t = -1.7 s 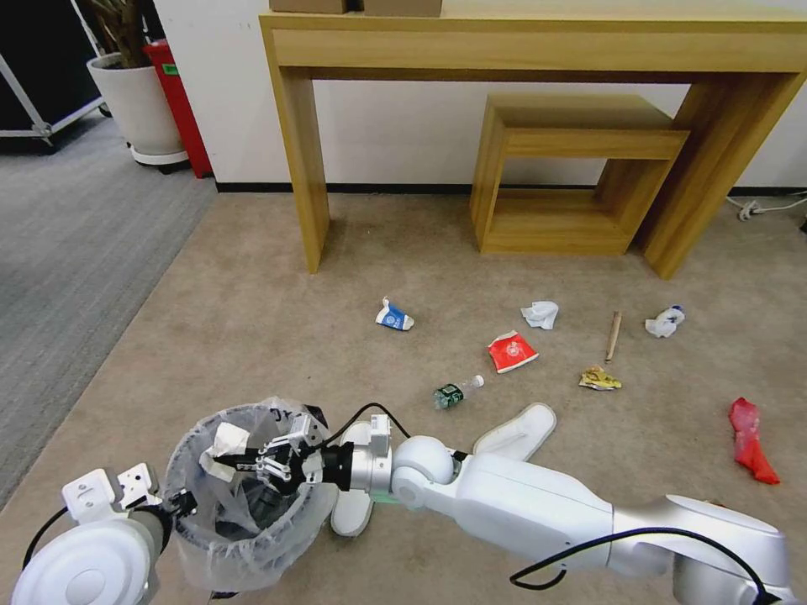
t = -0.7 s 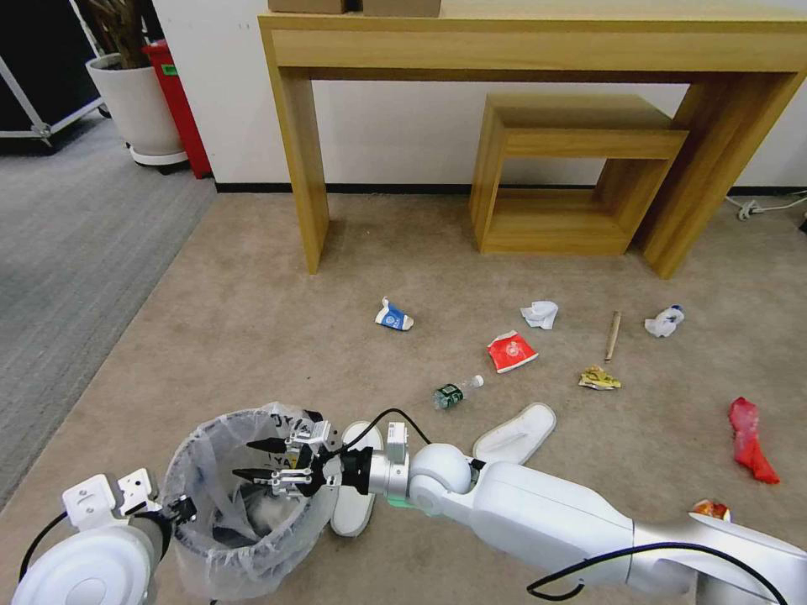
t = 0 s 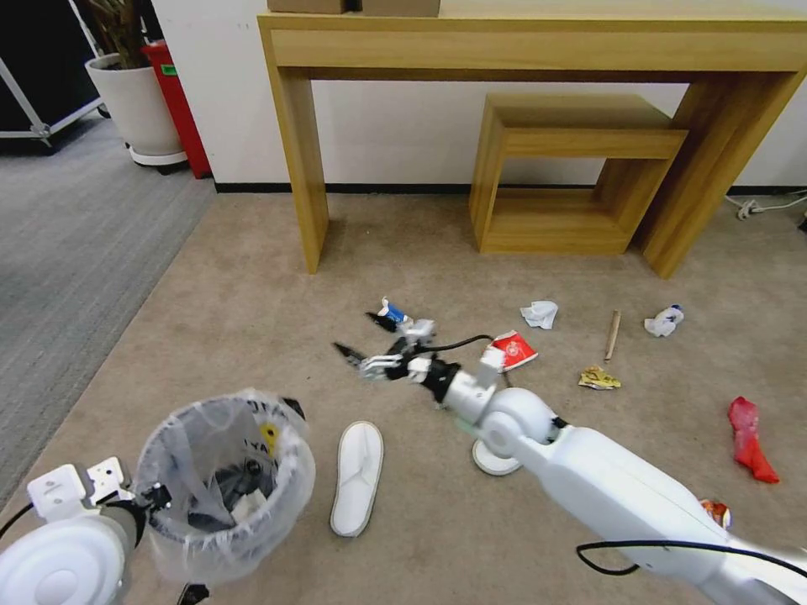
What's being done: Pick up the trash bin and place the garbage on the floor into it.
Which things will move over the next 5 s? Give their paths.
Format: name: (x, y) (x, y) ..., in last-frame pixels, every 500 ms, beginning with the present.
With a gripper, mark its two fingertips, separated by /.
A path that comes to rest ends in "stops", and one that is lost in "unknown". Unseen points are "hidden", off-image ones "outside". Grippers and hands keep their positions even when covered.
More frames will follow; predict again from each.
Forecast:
trash bin with plastic liner: (224, 487) (222, 486) (219, 485) (220, 481) (210, 478) (198, 490) (197, 502) (200, 508) (203, 510) stops
crumpled white paper: (248, 505) (247, 504) (245, 502) (247, 498) (237, 495) (225, 507) (223, 521) (223, 531) (225, 534) stops
robot's left gripper: (160, 498)/(160, 498) (141, 491)/(141, 491) (142, 493)/(142, 492) (153, 492)/(153, 492) (147, 489)/(147, 489) (127, 497)/(127, 496) (127, 516)/(128, 516) (129, 524)/(130, 524) (129, 523)/(130, 523) (132, 528)/(132, 528) (134, 529)/(134, 529)
robot's right gripper: (352, 319)/(319, 351) (428, 300)/(391, 322) (464, 316)/(424, 327) (497, 322)/(453, 327) (506, 331)/(462, 334) (424, 384)/(383, 396) (388, 396)/(347, 408) (386, 431)/(344, 441) (374, 444)/(333, 456) (378, 448)/(338, 460) (389, 451)/(351, 463)

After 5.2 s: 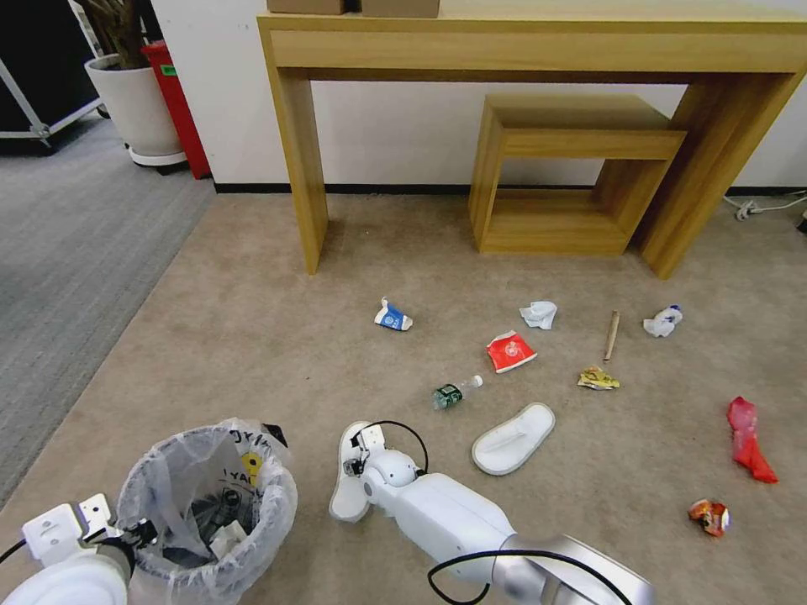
trash bin with plastic liner: (207, 514) (211, 516) (211, 517) (213, 517) (222, 508) (240, 478) (249, 467) (253, 470) (252, 469) (253, 467) (266, 457)
crumpled white paper: (228, 539) (230, 543) (230, 543) (232, 543) (242, 529) (262, 493) (270, 479) (274, 484) (272, 485) hidden hidden
white slipper: (356, 471) (344, 476) (341, 475) (336, 433) (323, 332) (271, 326) (247, 381) (250, 397) (251, 390) (267, 434) (287, 450)
robot's left gripper: (136, 529)/(136, 529) (139, 531)/(140, 531) (139, 532)/(139, 531) (140, 532)/(141, 531) (149, 527)/(149, 526) (174, 484)/(174, 484) (185, 471)/(185, 471) (190, 473)/(190, 472) (189, 471)/(190, 471) (188, 471)/(188, 471) (198, 462)/(198, 462)
robot's right gripper: (382, 450)/(349, 461) (365, 447)/(349, 452) (351, 445)/(351, 445) (339, 425)/(339, 425) (354, 316)/(354, 316) (304, 280)/(304, 280) (270, 334)/(269, 334) (266, 358)/(265, 358) (263, 359)/(258, 364) (274, 334)/(244, 357) (375, 267)/(330, 288)

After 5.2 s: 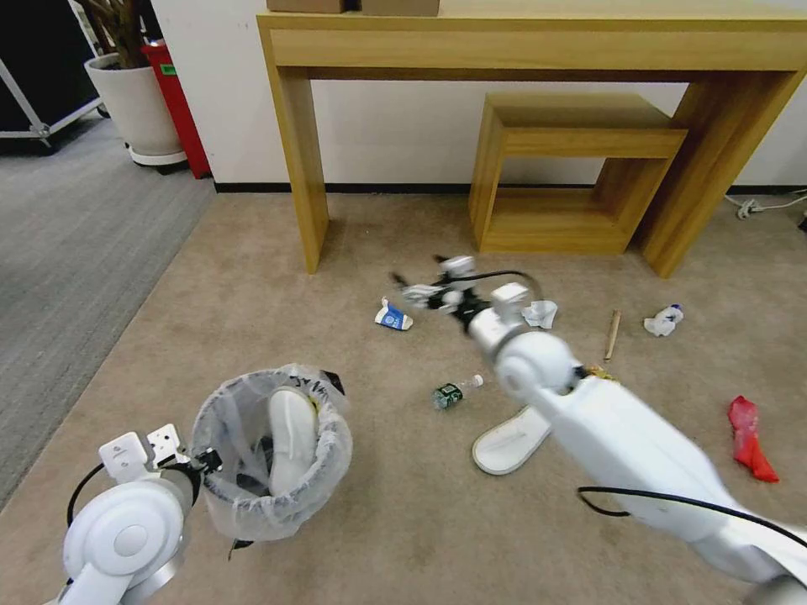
trash bin with plastic liner: (272, 452) (298, 434) (303, 442) (309, 451) (314, 462) (315, 473) (314, 478) (316, 482) (320, 487) stops
white slipper: (293, 446) (318, 427) (324, 436) (329, 445) (334, 456) (334, 466) (332, 470) (333, 475) (336, 479) stops
white slipper: (514, 440) (514, 440) (514, 440) (514, 440) (514, 440) (514, 440) (514, 440) (514, 438) (513, 434) (511, 426) (526, 376)
robot's left gripper: (210, 455)/(211, 455) (236, 438)/(236, 438) (242, 434)/(243, 434) (249, 447)/(250, 447) (257, 461)/(258, 461) (257, 474)/(257, 474) (255, 477)/(255, 477) (257, 482)/(257, 482) stops
robot's right gripper: (442, 254)/(397, 270) (548, 245)/(500, 252) (582, 310)/(537, 304) (558, 407)/(515, 397) (556, 433)/(514, 421) (533, 437)/(492, 427) (529, 438)/(489, 429) (529, 443)/(492, 435) (514, 433)/(497, 430) (509, 427)/(509, 427) (545, 376)/(545, 376)

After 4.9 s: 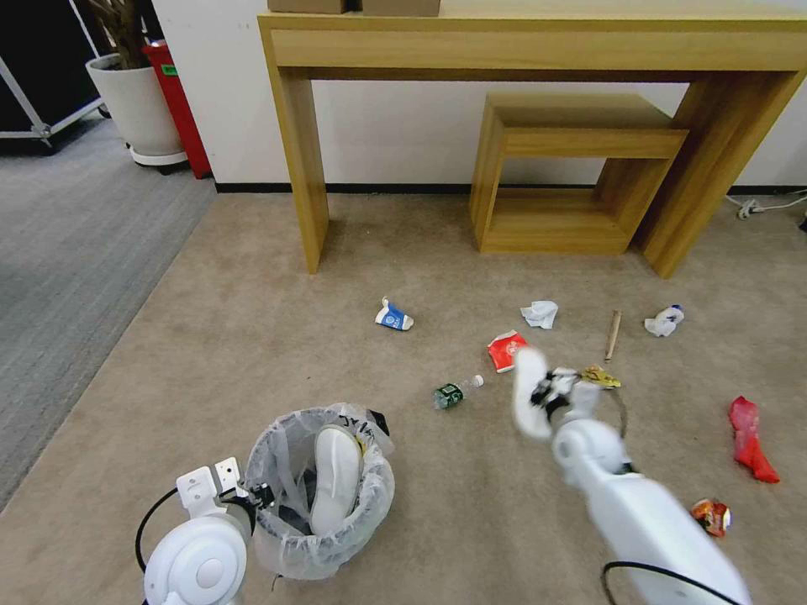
trash bin with plastic liner: (320, 492) (322, 483) (324, 478) (324, 459) (320, 458) (319, 463) (317, 465) (315, 466) (307, 462) (301, 459) (301, 457)
white slipper: (335, 483) (338, 475) (341, 470) (342, 451) (339, 451) (338, 455) (336, 458) (334, 459) (326, 455) (320, 452) (321, 449)
white slipper: (533, 395) (497, 301) (405, 326) (329, 376) (277, 392) (290, 403) (300, 424) (300, 430) (292, 426) (288, 429) (290, 432)
robot's left gripper: (261, 488)/(261, 488) (261, 482)/(262, 482) (265, 476)/(266, 476) (268, 457)/(268, 457) (262, 461)/(263, 460) (262, 464)/(262, 464) (261, 466)/(261, 466) (259, 470)/(259, 470) (243, 455)/(244, 454) (241, 456)/(241, 456) (239, 447)/(239, 447)
robot's right gripper: (533, 390)/(533, 390) (510, 294)/(510, 294) (408, 312)/(408, 312) (346, 368)/(346, 368) (297, 380)/(297, 380) (300, 396)/(300, 396) (317, 413)/(311, 418) (339, 381)/(313, 404) (375, 333)/(338, 360) (467, 293)/(422, 301) (592, 288)/(537, 288)

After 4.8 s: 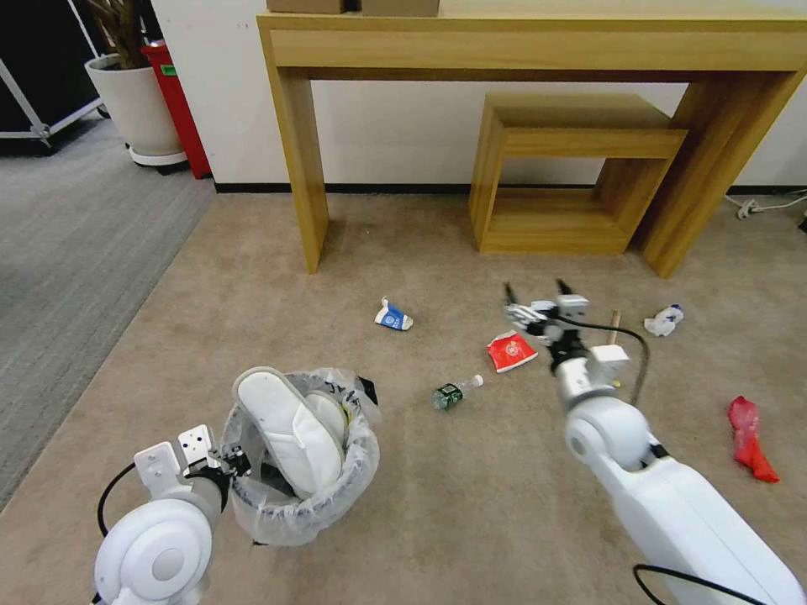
trash bin with plastic liner: (300, 458) (303, 456) (301, 464) (299, 471) (299, 476) (299, 478) (300, 477) (299, 479) stops
white slipper: (320, 450) (322, 447) (320, 454) (319, 461) (318, 465) (318, 467) (317, 467) (315, 469) stops
white slipper: (289, 431) (291, 434) (291, 441) (290, 448) (290, 452) (291, 455) (290, 454) (290, 456) stops
plastic bottle with green label: (456, 392) (456, 392) (459, 414) (460, 432) (461, 434) (463, 455) (465, 474) (465, 481) stops
robot's left gripper: (239, 451)/(239, 451) (239, 451)/(240, 451) (240, 459)/(240, 459) (236, 465)/(237, 465) (235, 468)/(236, 468) (236, 470)/(236, 470) (234, 471)/(235, 471) (236, 471)/(237, 471) (234, 474)/(234, 473) (241, 466)/(241, 466) (232, 471)/(232, 471)
robot's right gripper: (561, 280)/(509, 283) (622, 314)/(565, 312) (609, 323)/(553, 321) (591, 314)/(537, 315) (572, 318)/(521, 322) (565, 320)/(515, 324) (562, 318)/(513, 321) (580, 312)/(527, 317) (559, 364)/(528, 403) (534, 418)/(530, 470) (486, 416)/(486, 466)

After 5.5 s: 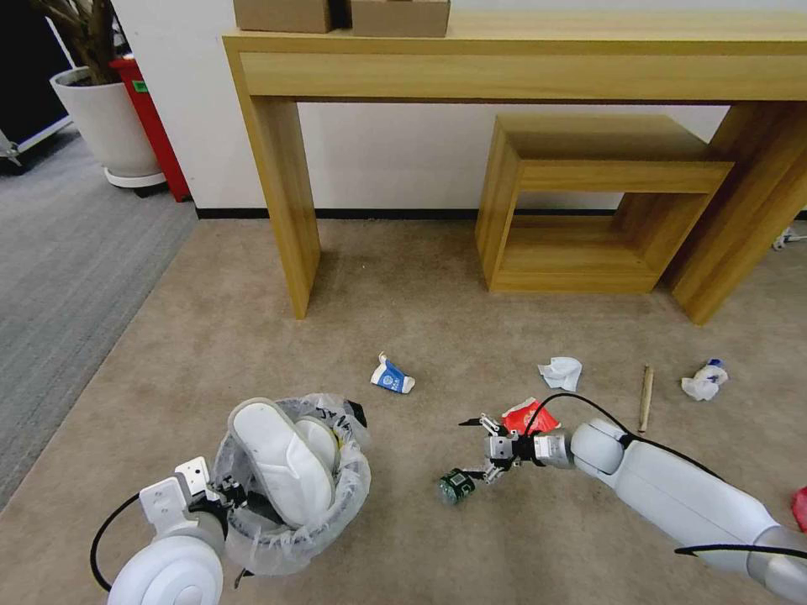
trash bin with plastic liner: (293, 484) (297, 490) (297, 494) (297, 498) (298, 502) (300, 501) (301, 500) (302, 500) (303, 500) (305, 496) (306, 493)
white slipper: (309, 474) (313, 480) (313, 484) (313, 488) (315, 491) (317, 491) (318, 490) (318, 490) (320, 490) (322, 485) (324, 481)
white slipper: (282, 461) (288, 468) (288, 472) (288, 476) (289, 479) (292, 480) (292, 478) (292, 479) (295, 478) (296, 474) (298, 470)
plastic bottle with green label: (465, 481) (465, 481) (465, 481) (466, 480) (467, 479) (467, 479) (467, 480) (468, 475) (472, 450) (482, 398) (490, 357)
robot's left gripper: (229, 481)/(229, 481) (234, 484)/(234, 484) (236, 491)/(236, 491) (234, 495)/(235, 495) (235, 497)/(235, 497) (237, 497)/(237, 497) (239, 497)/(239, 497) (239, 497)/(239, 497) (239, 496)/(240, 496) (242, 495)/(242, 494) (243, 485)/(243, 485)
robot's right gripper: (460, 423)/(462, 471) (464, 434)/(466, 481) (456, 445)/(457, 493) (463, 455)/(462, 502) (467, 460)/(464, 507) (464, 461)/(459, 508) (460, 463)/(456, 504) (458, 469)/(456, 487) (456, 464)/(456, 465) (468, 430)/(468, 431) (480, 346)/(479, 347)

